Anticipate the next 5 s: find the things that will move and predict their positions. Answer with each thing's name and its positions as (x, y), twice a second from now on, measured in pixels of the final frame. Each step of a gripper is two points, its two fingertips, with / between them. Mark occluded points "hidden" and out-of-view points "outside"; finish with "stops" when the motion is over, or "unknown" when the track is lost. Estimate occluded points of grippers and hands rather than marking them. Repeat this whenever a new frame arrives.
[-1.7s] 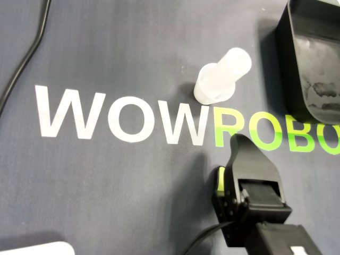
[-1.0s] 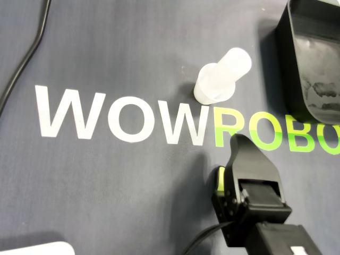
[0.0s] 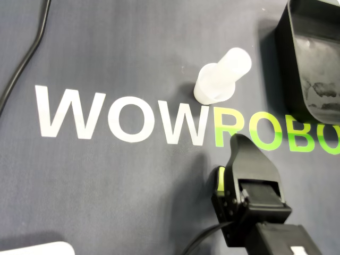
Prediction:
gripper: (224, 149)/(219, 167) (224, 149)/(219, 167) (224, 149)/(219, 167) (224, 149)/(219, 167) (224, 149)/(219, 167) (224, 149)/(219, 167) (226, 142)/(221, 160) (246, 94)/(244, 114) (254, 79)/(273, 89) (246, 55)/(271, 60) (226, 54)/(249, 58)

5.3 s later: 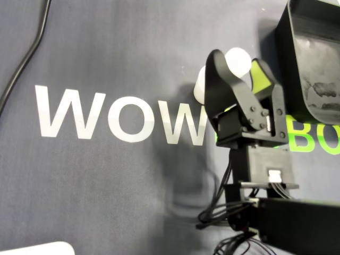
white translucent plastic tube: (226, 73) (226, 73) (227, 73) (230, 75) (237, 67) (267, 46) (323, 20) hidden hidden hidden hidden
gripper: (216, 53)/(239, 57) (203, 49)/(224, 51) (209, 49)/(224, 51) (219, 51)/(223, 51) (219, 49)/(223, 49) (258, 6)/(262, 8) outside outside outside outside outside

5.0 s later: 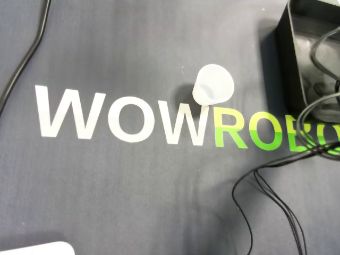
white translucent plastic tube: hidden hidden hidden hidden hidden (233, 55) (231, 62) (226, 73) stops
gripper: outside outside outside outside outside (214, 32)/(219, 31) (218, 34)/(226, 34) (224, 11)/(246, 12) outside (246, 102)/(241, 122) (226, 142)/(223, 160)

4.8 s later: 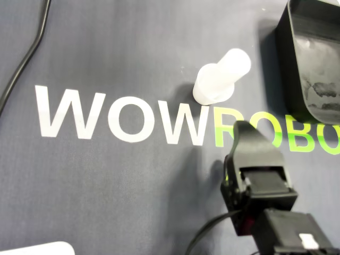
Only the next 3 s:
gripper: (230, 133)/(227, 151) (226, 144)/(223, 162) (225, 147)/(222, 165) stops

